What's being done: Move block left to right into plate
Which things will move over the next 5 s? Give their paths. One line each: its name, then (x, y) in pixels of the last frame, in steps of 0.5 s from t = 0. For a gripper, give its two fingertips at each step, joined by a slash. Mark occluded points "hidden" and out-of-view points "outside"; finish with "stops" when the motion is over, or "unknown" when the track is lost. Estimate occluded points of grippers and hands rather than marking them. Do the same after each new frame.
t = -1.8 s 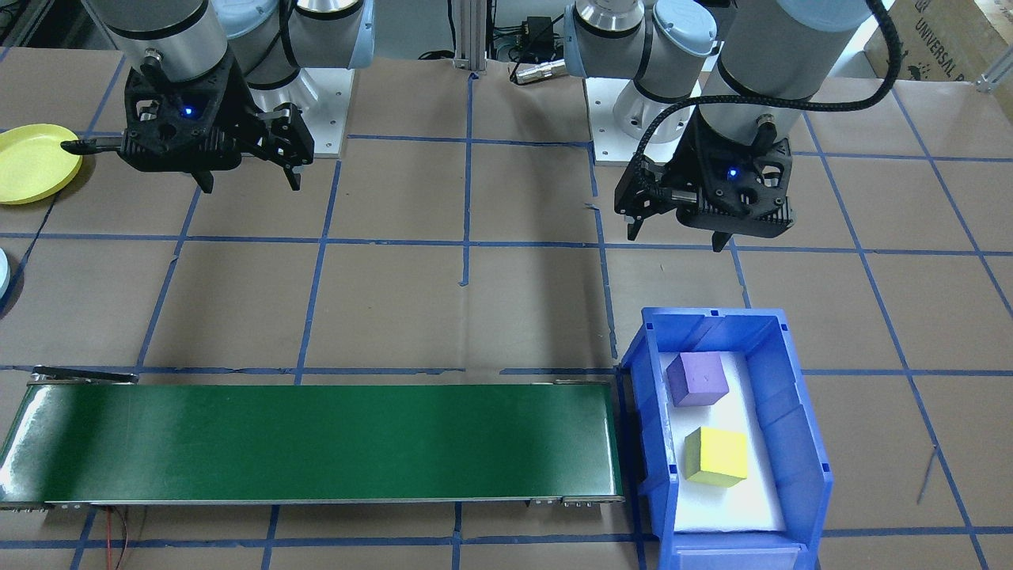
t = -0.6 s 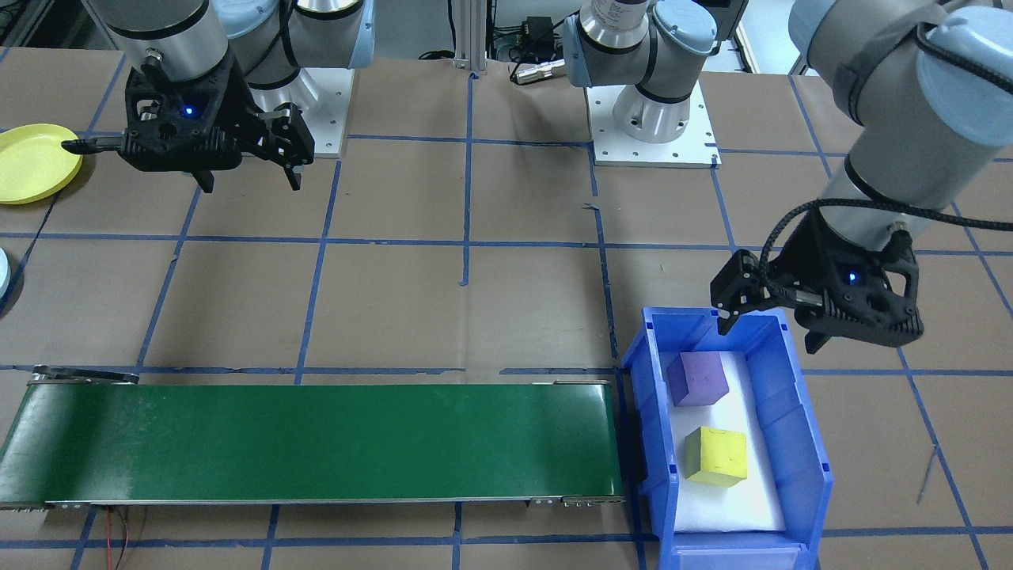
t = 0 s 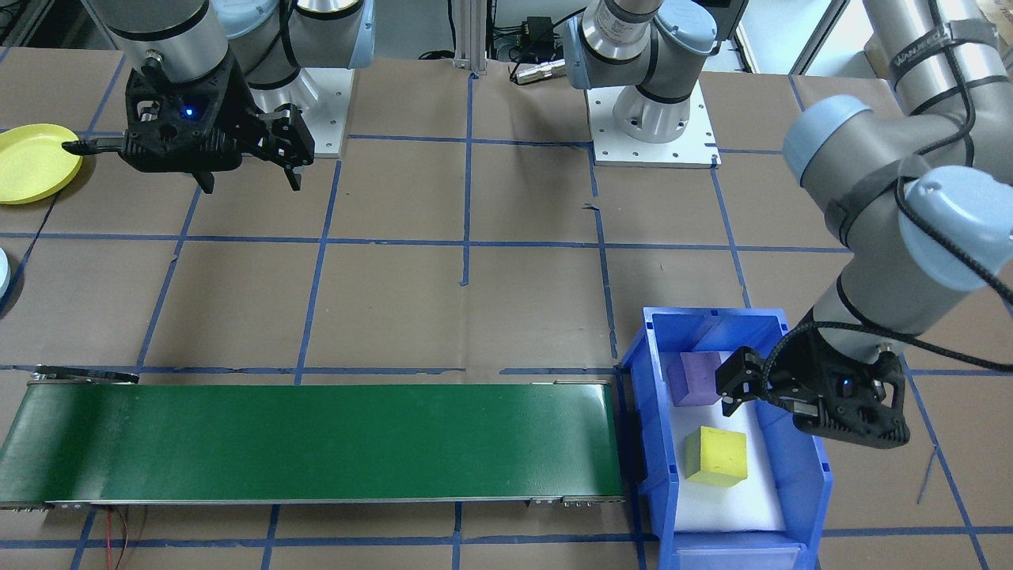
yellow block: (715, 456) (715, 456) (720, 457) (726, 458) (733, 459) (713, 403) (650, 408) (575, 442) (558, 438) (541, 434) (517, 434)
left gripper: (209, 193)/(296, 190) (209, 193)/(296, 190) (209, 193)/(296, 190) (209, 193)/(297, 191) (209, 193)/(298, 191) (209, 194)/(296, 192) (205, 195)/(293, 192) (199, 195)/(288, 193) (198, 195)/(287, 194) (197, 196)/(285, 195) (169, 200)/(258, 199)
right gripper: (728, 415)/(802, 429) (709, 440)/(774, 464) (703, 451)/(763, 479) (707, 454)/(763, 479) (710, 457)/(763, 480) (684, 399)/(749, 398) (621, 402)/(686, 404) (551, 433)/(608, 448) (548, 426)/(616, 438) (545, 419)/(624, 429) (581, 407)/(655, 419)

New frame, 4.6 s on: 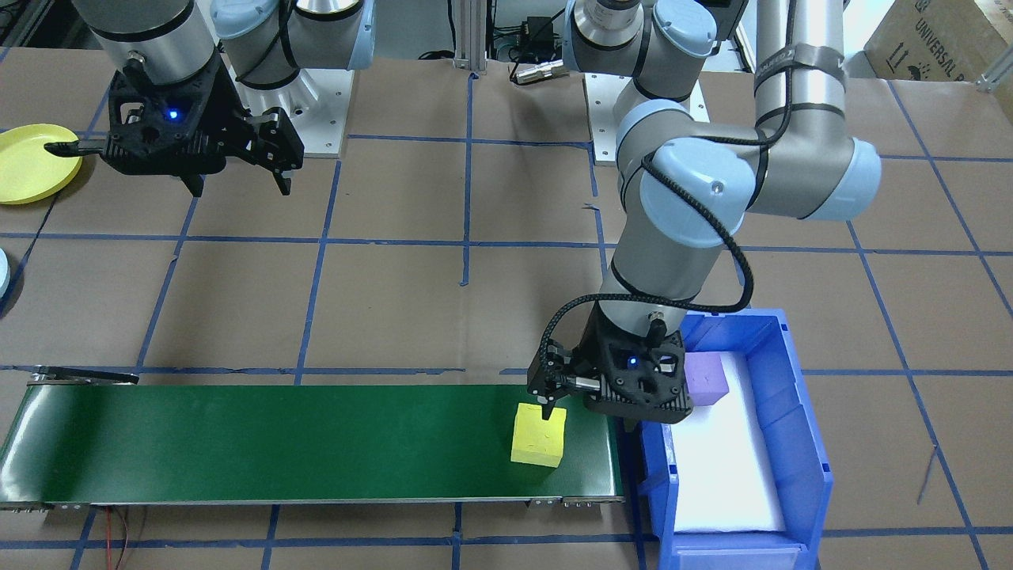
yellow block: (538, 434) (513, 434) (487, 434) (462, 434) (438, 434) (414, 435) (390, 435) (366, 435) (341, 435) (316, 435) (290, 435)
purple block: (696, 378) (696, 378) (696, 378) (696, 378) (696, 378) (707, 389) (703, 393) (678, 386) (650, 401) (620, 423) (592, 439)
left gripper: (196, 196)/(285, 195) (164, 200)/(252, 200) (131, 205)/(220, 205) (98, 209)/(187, 210) (38, 296)/(121, 294) (43, 356)/(124, 351) (55, 388)/(135, 382) (58, 393)/(135, 385) (58, 397)/(132, 388) stops
right gripper: (544, 418)/(625, 427) (590, 405)/(662, 417) (635, 391)/(699, 407) (680, 378)/(735, 396) (674, 378)/(727, 400) (686, 386)/(736, 404) (682, 388)/(736, 397) (653, 382)/(717, 376) (624, 395)/(686, 392) (596, 414)/(653, 421) (568, 425)/(624, 440)

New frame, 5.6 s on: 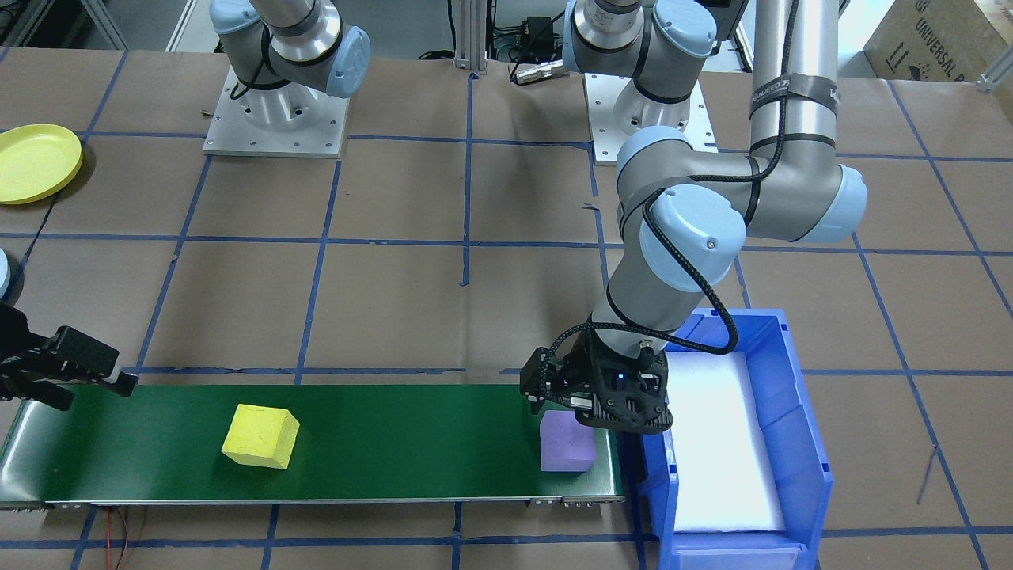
yellow block: (260, 435) (235, 435) (208, 436) (182, 437) (155, 437) (128, 437) (97, 437) (66, 437) hidden hidden hidden
purple block: (567, 440) (543, 440) (517, 440) (490, 440) (465, 441) (439, 442) (412, 442) (385, 442) (358, 442) (332, 442) (305, 442)
left gripper: (66, 409)/(131, 394) (66, 413)/(130, 399) (71, 417)/(132, 406) (76, 424)/(135, 416) (79, 434)/(136, 429) (82, 443)/(138, 442) (69, 435)/(122, 437) (55, 427)/(106, 432) outside outside outside
right gripper: (533, 413)/(608, 432) (557, 349)/(640, 360) (582, 280)/(668, 287) (606, 243)/(691, 248) (626, 240)/(711, 244) (647, 238)/(731, 239) stops

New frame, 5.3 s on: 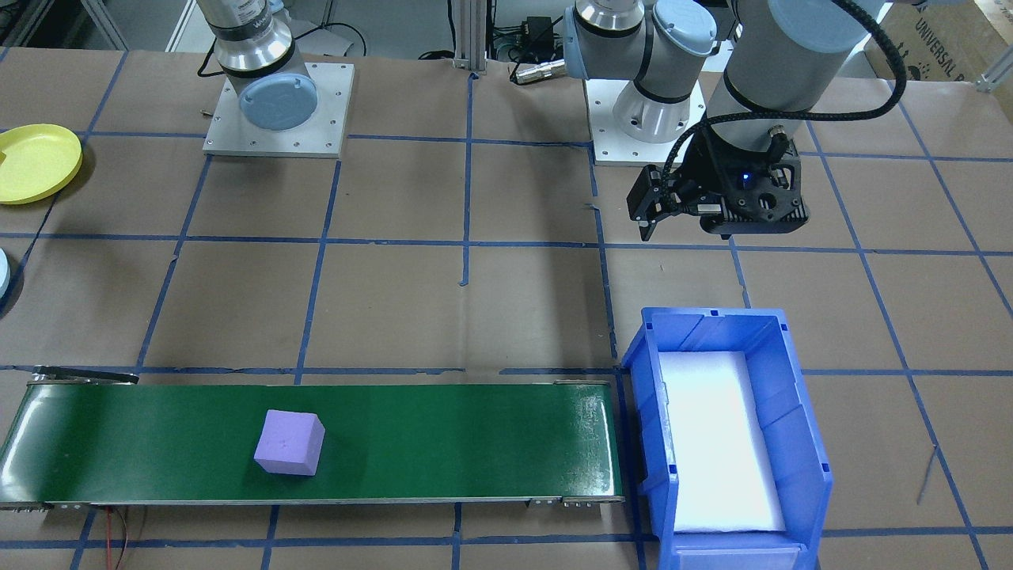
purple block: (290, 442) (263, 442) (236, 443) (210, 443) (182, 442) (155, 442) (129, 442) (103, 443) (78, 443) hidden hidden
left gripper: outside outside outside (0, 180)/(25, 183) (0, 255)/(28, 260) (0, 330)/(31, 338) (12, 372)/(50, 384) (29, 400)/(77, 419) (46, 429)/(103, 454) outside outside

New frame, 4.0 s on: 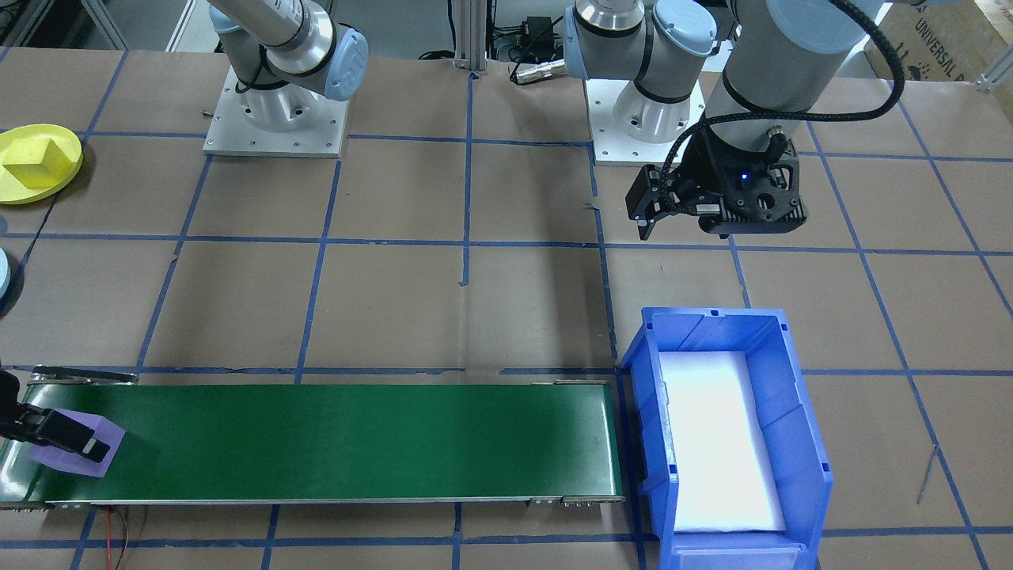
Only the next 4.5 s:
left gripper: (48, 431)/(104, 456) outside outside outside outside outside outside (20, 198)/(109, 207) (140, 169)/(230, 173) (214, 150)/(306, 152)

